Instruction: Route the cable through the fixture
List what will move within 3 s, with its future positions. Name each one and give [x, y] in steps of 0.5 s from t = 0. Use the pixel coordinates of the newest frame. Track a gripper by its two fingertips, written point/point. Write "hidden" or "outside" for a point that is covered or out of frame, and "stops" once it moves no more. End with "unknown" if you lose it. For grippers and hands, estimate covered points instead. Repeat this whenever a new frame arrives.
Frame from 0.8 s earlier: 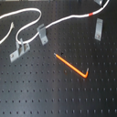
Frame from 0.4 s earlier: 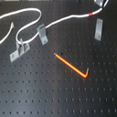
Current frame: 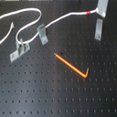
white cable with red band: [46, 27] [46, 26] [46, 25] [46, 24] [45, 23] stops
robot gripper: outside outside [103, 9]/[106, 8] [96, 10]/[99, 10] [89, 12]/[92, 12] [86, 15]/[89, 15] [87, 18]/[90, 18]

